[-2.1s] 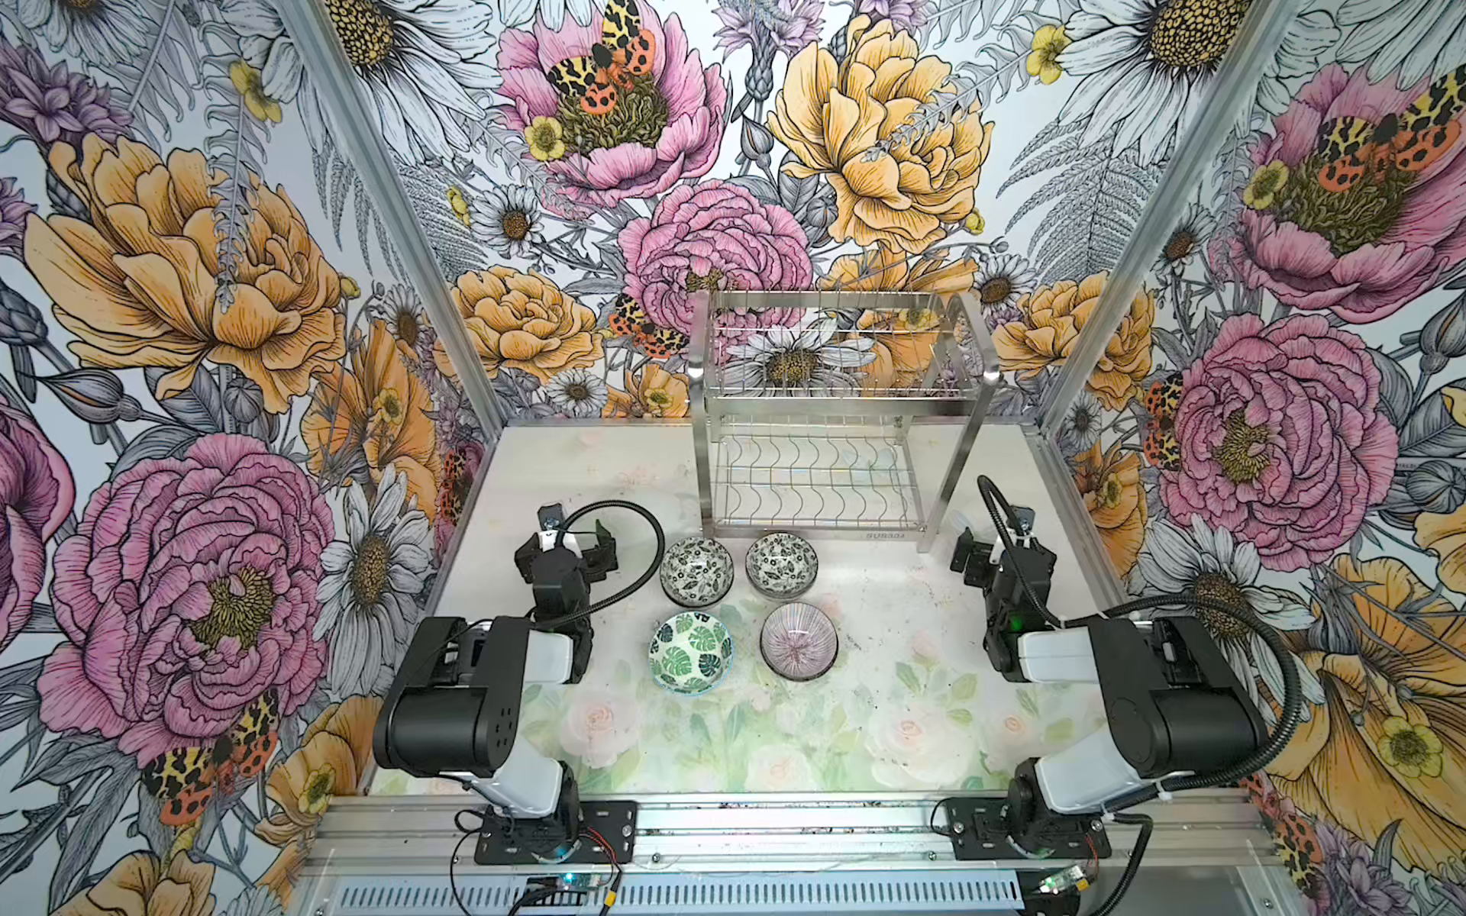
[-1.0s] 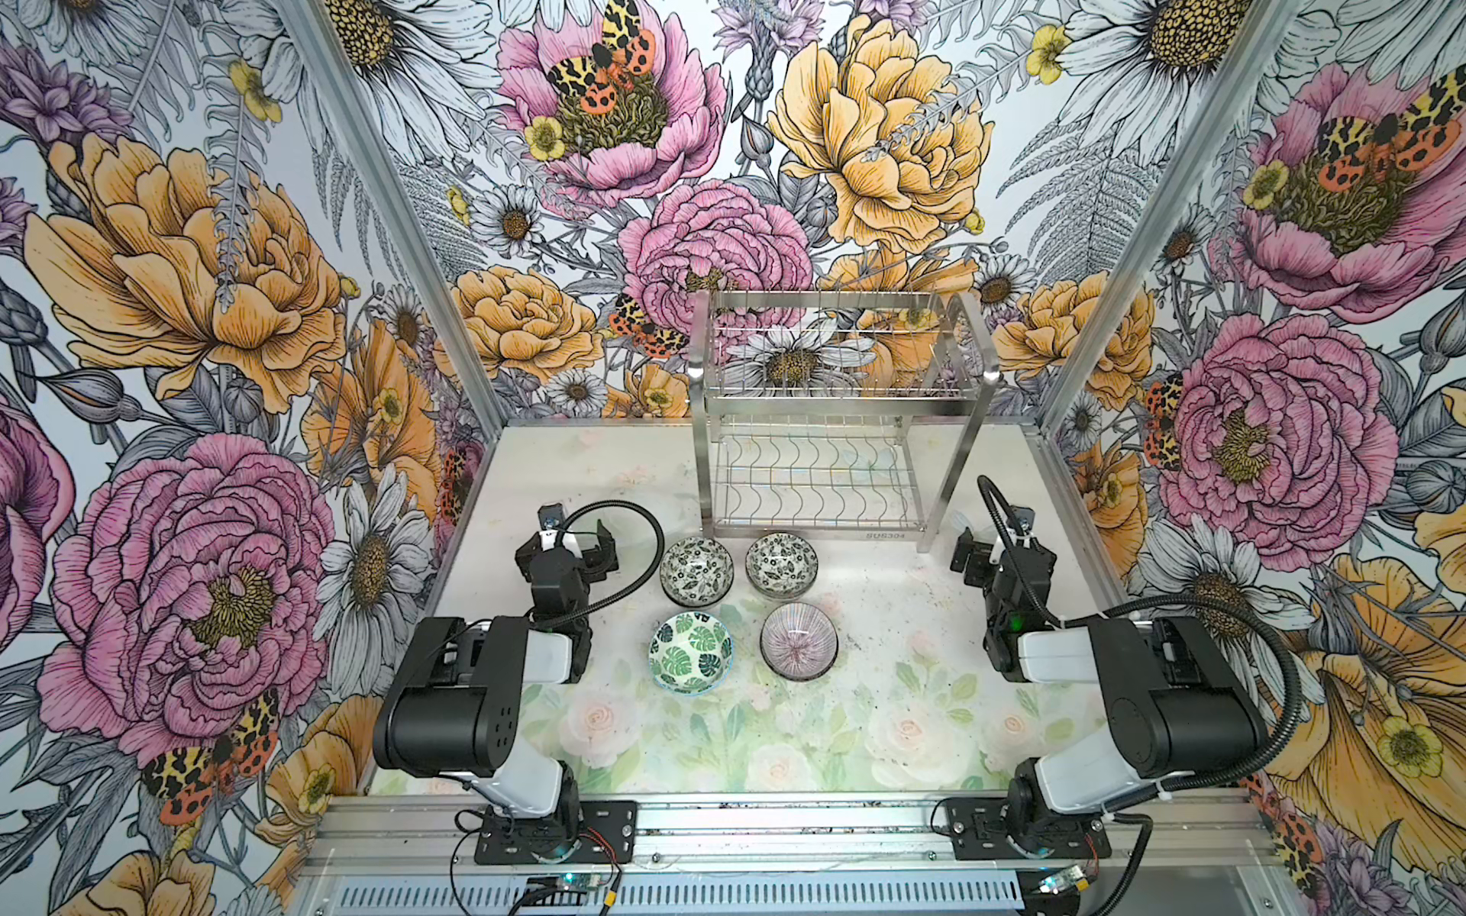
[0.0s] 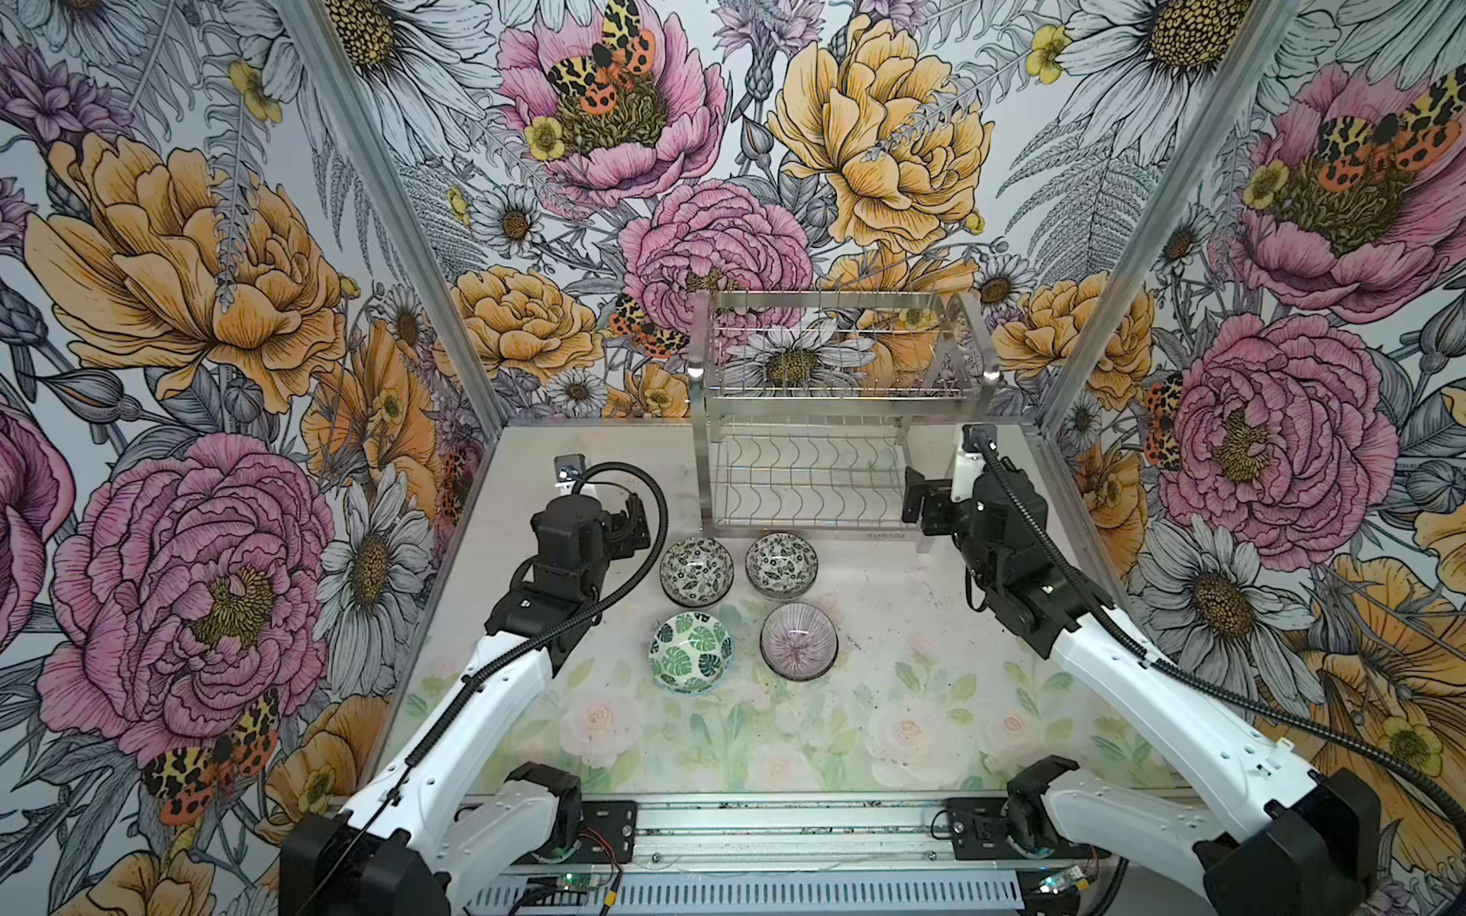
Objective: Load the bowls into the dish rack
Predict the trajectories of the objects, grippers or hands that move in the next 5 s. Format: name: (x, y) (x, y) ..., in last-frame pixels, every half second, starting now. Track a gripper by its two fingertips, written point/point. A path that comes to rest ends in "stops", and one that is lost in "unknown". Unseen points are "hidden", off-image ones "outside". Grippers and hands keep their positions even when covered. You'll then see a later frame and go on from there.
black-and-white floral bowl with pink outside: (696, 570) (696, 570) (696, 570) (696, 570) (696, 570) (696, 570) (701, 571) (700, 557) (694, 535) (745, 515) (782, 510)
robot's left gripper: (568, 506)/(634, 497) (604, 541)/(664, 536) (631, 552)/(675, 549) (650, 553)/(674, 552) (655, 555)/(674, 554) (658, 559)/(675, 559) (667, 565)/(672, 565) (667, 564)/(670, 564) (654, 532)/(657, 532) (708, 514)/(711, 514) (746, 502)/(749, 503)
robot's right gripper: (911, 470)/(979, 467) (873, 497)/(936, 487) (866, 498)/(927, 487) (866, 498)/(927, 487) (866, 498)/(927, 487) (866, 498)/(927, 487) (866, 498)/(927, 487) (865, 499)/(926, 487) (857, 502)/(916, 488) (811, 501)/(864, 486) (801, 502)/(842, 501)

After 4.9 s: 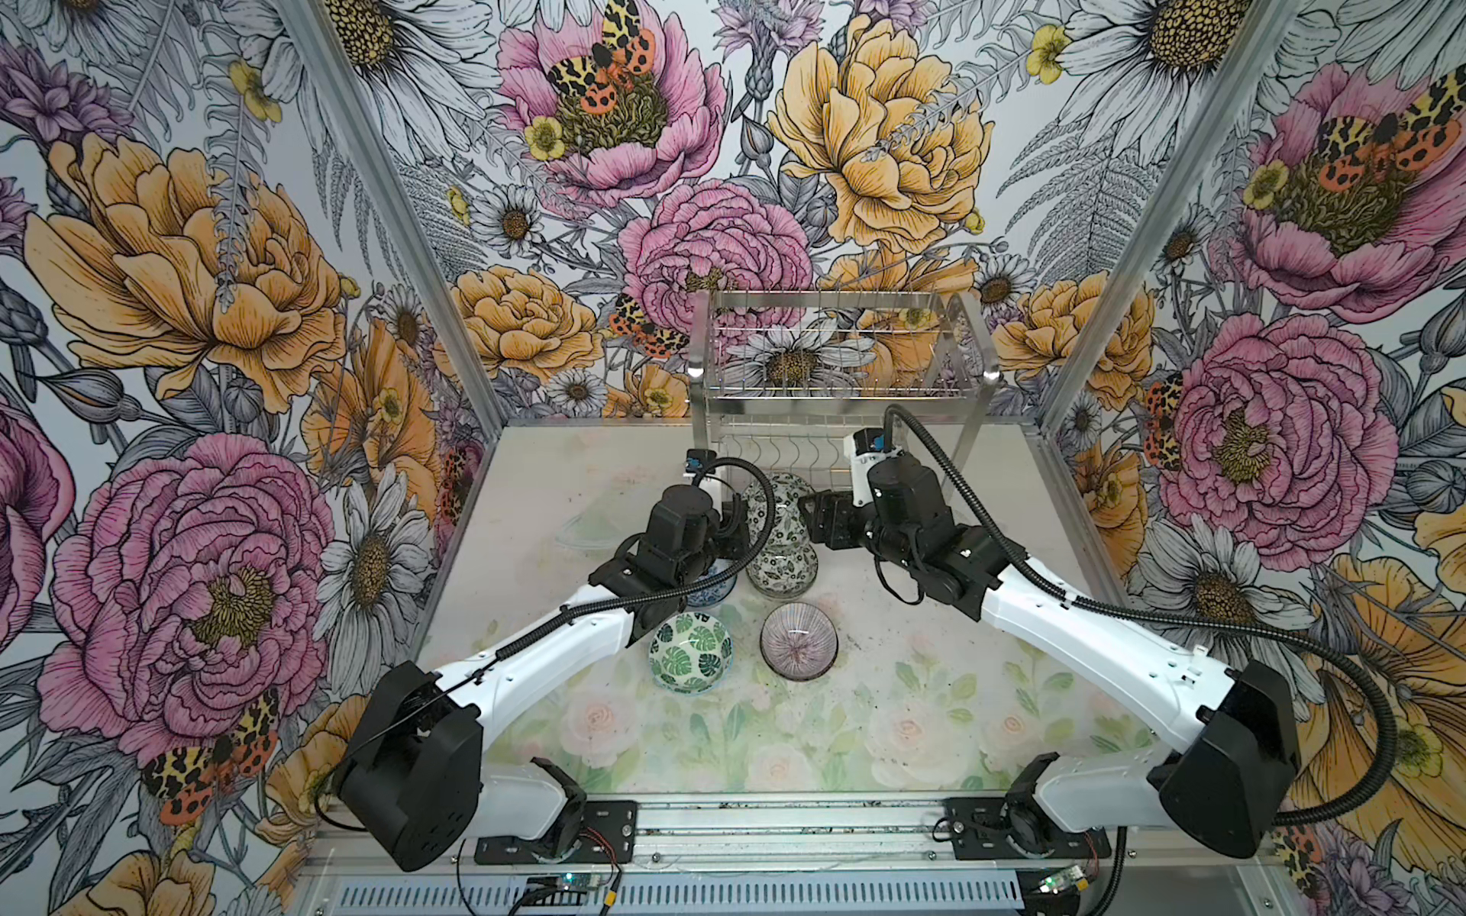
black-and-white floral bowl with pink outside: (781, 511) (788, 504) (797, 502) (804, 508) (882, 504) (875, 485) (868, 466) (869, 452) (882, 444) stops
robot's left gripper: (744, 506)/(747, 506) (748, 499)/(751, 500) (757, 496)/(761, 496) (687, 485)/(748, 492) (608, 491)/(673, 491) stops
robot's right gripper: (801, 501)/(842, 499) (806, 502)/(827, 503) (820, 504)/(823, 504) (836, 503)/(839, 503) (890, 486)/(894, 485) (876, 475)/(878, 473) (881, 445)/(884, 444) (883, 435)/(885, 433) (901, 422)/(903, 420) stops

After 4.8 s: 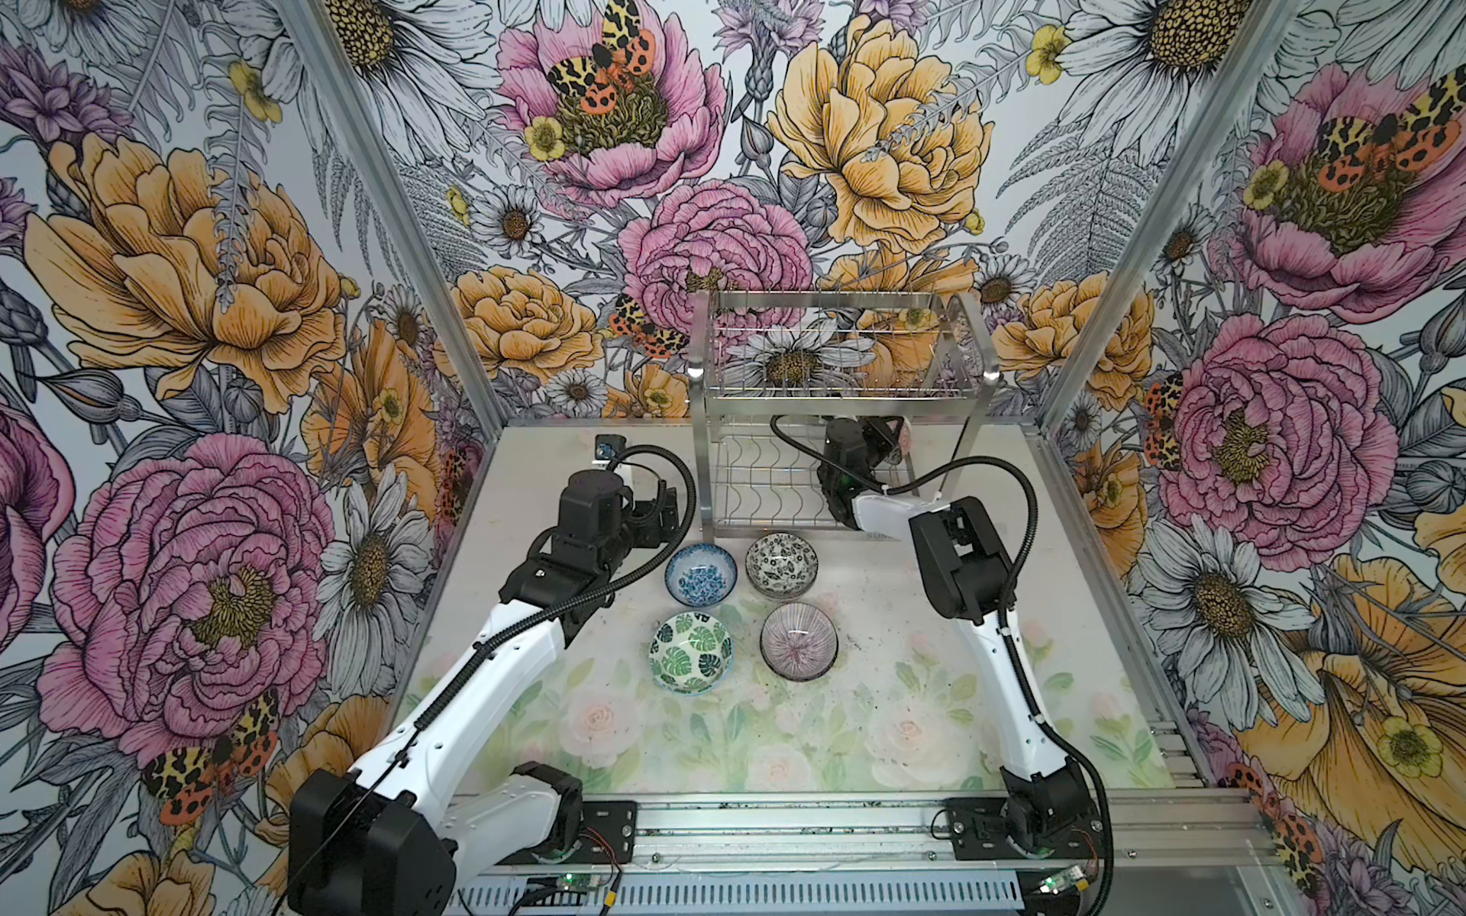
robot's left gripper: (610, 491)/(674, 493) (612, 492)/(676, 494) (613, 492)/(677, 494) (612, 492)/(675, 493) (612, 495)/(676, 496) (616, 504)/(681, 506) (649, 526)/(710, 530) (703, 547)/(759, 557) (735, 547)/(772, 553) (746, 553)/(770, 557) (749, 552)/(763, 555)
robot's right gripper: (899, 419)/(900, 418) (889, 427)/(894, 422) (887, 432)/(901, 417) (860, 451)/(891, 420) (845, 475)/(888, 442) (856, 509)/(915, 483) (884, 494)/(949, 481) stops

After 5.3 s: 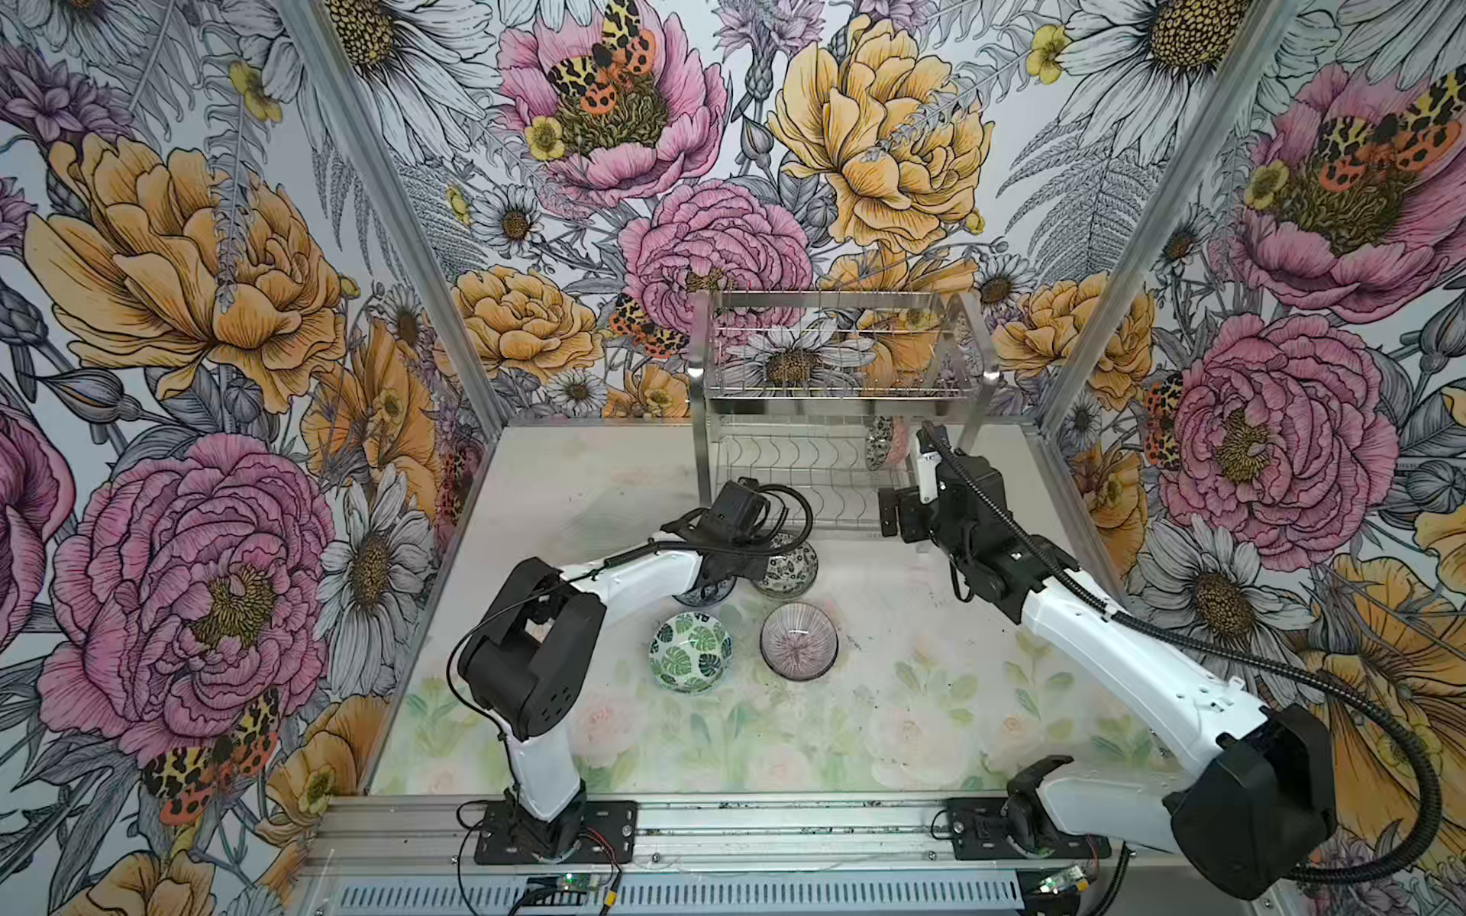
black-and-white floral bowl with pink outside: (783, 566) (783, 566) (782, 566) (781, 566) (781, 566) (781, 565) (781, 563) (789, 536) (797, 509) (805, 495) (811, 495)
robot's left gripper: (749, 553)/(759, 555) (751, 552)/(754, 553) (751, 550)/(754, 551) (750, 549)/(752, 549) (742, 547)/(757, 550) (744, 551)/(757, 553) (750, 552)/(753, 552) (740, 523)/(744, 524) (754, 500)/(757, 500) (773, 492)/(776, 492) (775, 491)/(779, 491)
robot's right gripper: (881, 492)/(945, 480) (883, 491)/(946, 479) (885, 491)/(949, 479) (885, 491)/(949, 479) (884, 491)/(948, 479) (884, 492)/(947, 480) (884, 492)/(947, 480) (885, 492)/(948, 480) (852, 491)/(910, 480) (828, 491)/(866, 491) (832, 492)/(841, 493)

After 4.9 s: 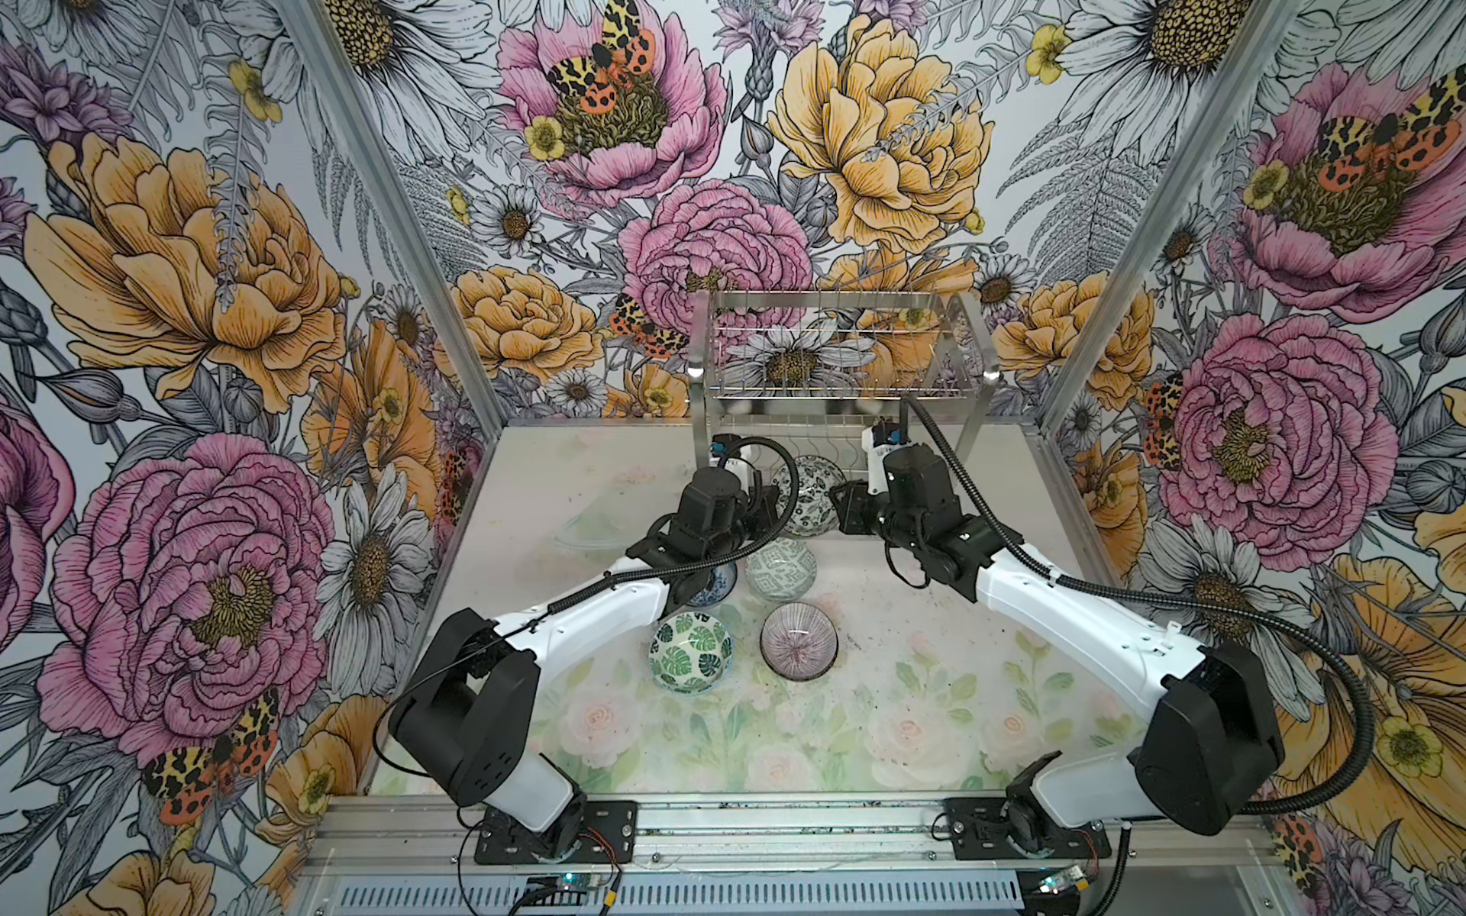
black-and-white floral bowl with pink outside: (809, 495) (824, 497) (853, 495) (897, 497) (896, 491) stops
robot's left gripper: (775, 491)/(778, 491) (776, 490)/(790, 491) (671, 476)/(736, 481) (609, 502)/(673, 499) (608, 510)/(671, 506) stops
robot's right gripper: (830, 492)/(842, 493) (845, 498)/(848, 498) (883, 487)/(887, 487) (903, 487)/(907, 486) (908, 475)/(910, 474) (917, 469)/(919, 468) (920, 469)/(922, 467) (921, 467)/(923, 466) (920, 467)/(921, 466) (915, 470)/(919, 467) (912, 476)/(919, 472)

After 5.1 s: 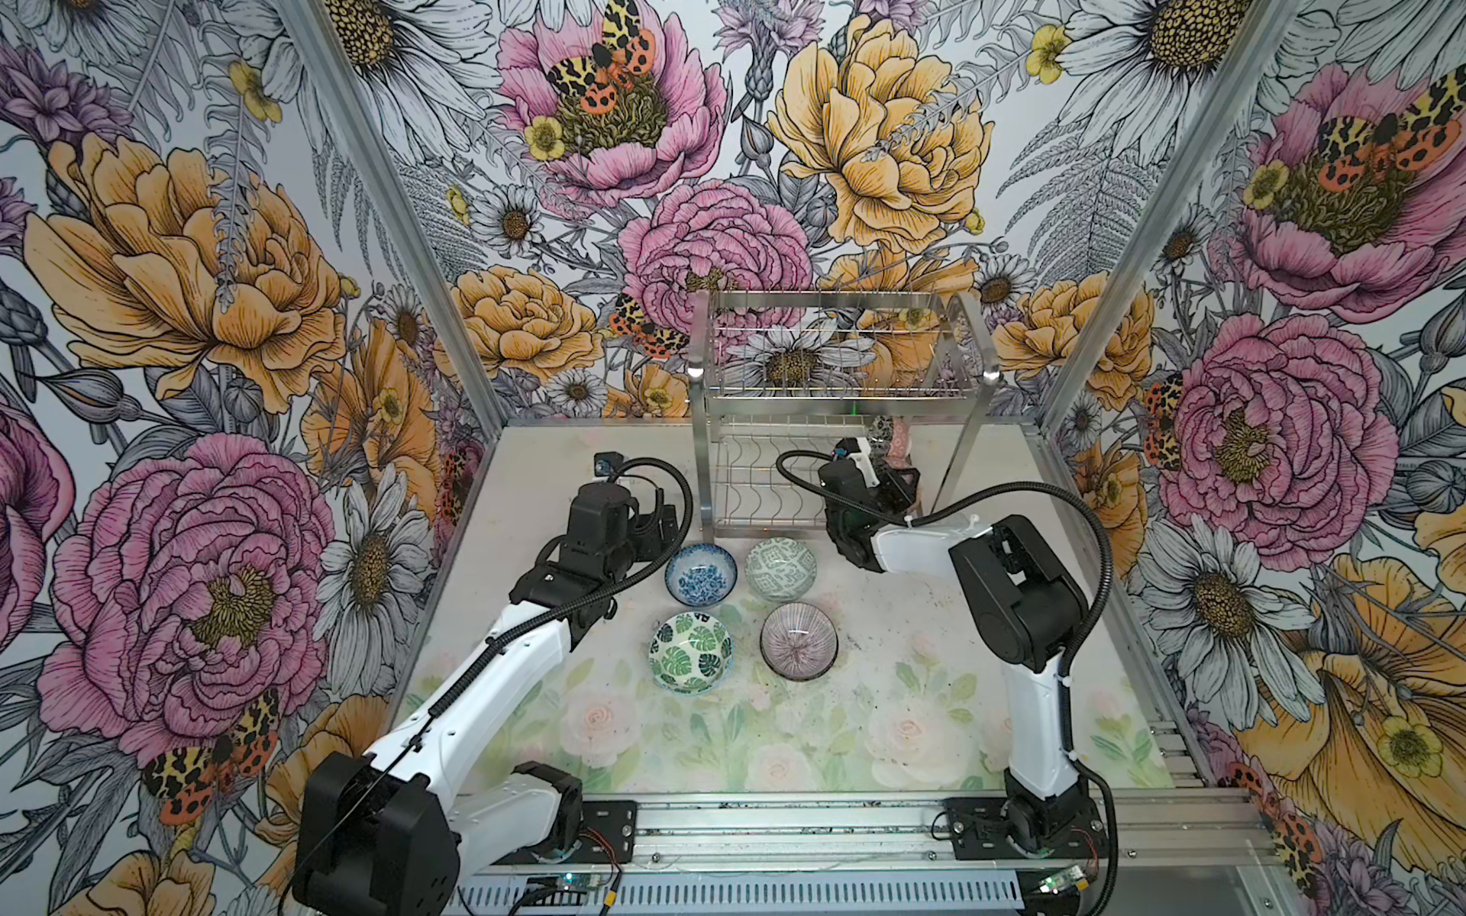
robot's left gripper: (612, 515)/(673, 510) (612, 515)/(674, 511) (614, 515)/(675, 512) (619, 538)/(679, 533) (629, 605)/(690, 598) (623, 653)/(677, 639) (638, 654)/(665, 649) (650, 644)/(662, 642) (655, 635)/(660, 634) stops
robot's right gripper: (912, 477)/(920, 472) (909, 477)/(927, 466) (889, 476)/(932, 452) (853, 496)/(910, 473) (848, 508)/(908, 488) (863, 502)/(925, 489) (872, 496)/(934, 487) stops

